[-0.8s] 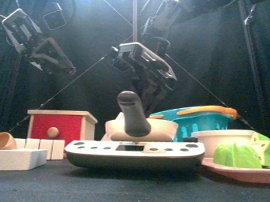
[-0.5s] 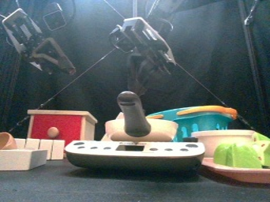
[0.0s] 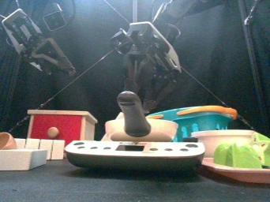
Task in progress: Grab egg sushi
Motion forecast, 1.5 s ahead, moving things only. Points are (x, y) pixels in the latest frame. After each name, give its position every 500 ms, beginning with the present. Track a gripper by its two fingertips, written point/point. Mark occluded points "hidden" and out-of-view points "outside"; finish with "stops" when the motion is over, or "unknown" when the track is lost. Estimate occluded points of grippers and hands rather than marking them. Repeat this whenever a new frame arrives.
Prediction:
robot's right gripper: (128, 90)/(145, 105) (130, 110)/(148, 120) (132, 122)/(150, 130) (135, 125)/(150, 131)

